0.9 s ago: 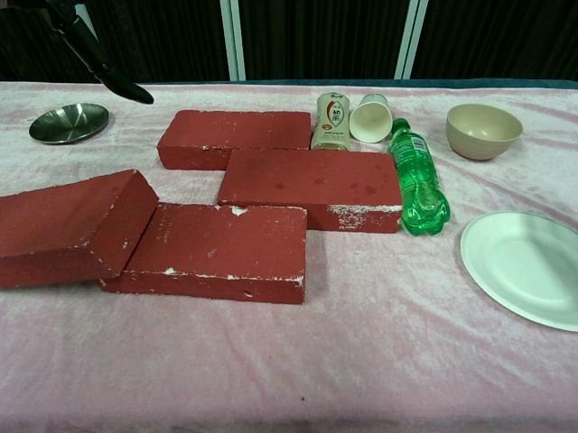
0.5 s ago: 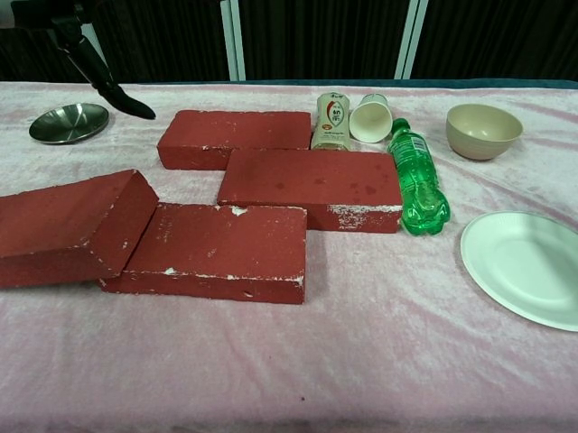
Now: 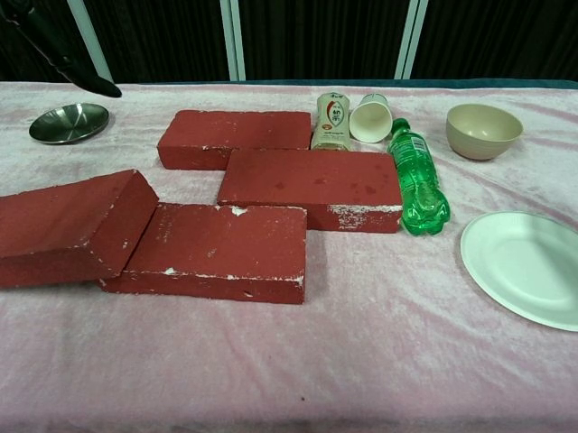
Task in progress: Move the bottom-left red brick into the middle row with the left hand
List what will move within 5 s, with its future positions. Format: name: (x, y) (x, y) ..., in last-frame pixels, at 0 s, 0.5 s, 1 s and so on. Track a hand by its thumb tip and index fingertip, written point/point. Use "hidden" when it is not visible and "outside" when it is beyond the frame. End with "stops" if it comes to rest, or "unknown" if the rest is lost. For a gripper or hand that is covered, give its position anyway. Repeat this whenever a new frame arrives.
red brick: (50, 231) (50, 231) (50, 231) (50, 231) (50, 231) (50, 231) (49, 231) (50, 231) (49, 224) (45, 195) (72, 126)
left robot hand: (121, 94)/(172, 0) outside outside outside (0, 234)/(38, 156) (0, 244)/(61, 165) (0, 253)/(63, 172) (0, 253)/(66, 169) (0, 252)/(67, 180) (0, 226)/(56, 152) (17, 152)/(74, 84)

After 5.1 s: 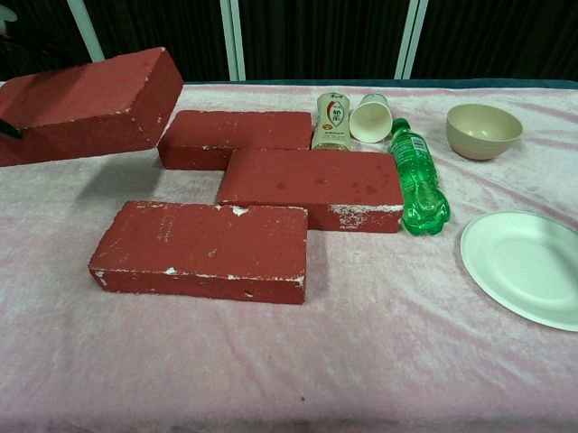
red brick: (79, 110) (121, 138) (114, 154) (117, 166) (130, 173) (141, 178) (146, 183) stops
red brick with chipped edges: (204, 252) (204, 252) (204, 252) (205, 253) (207, 253) (214, 255) stops
left robot hand: (21, 135)/(79, 69) (77, 159)/(137, 99) (75, 172)/(131, 115) (78, 183)/(135, 128) (94, 189)/(148, 135) (107, 194)/(159, 139) (115, 199)/(163, 141) (116, 196)/(166, 134) (107, 182)/(163, 114) outside outside

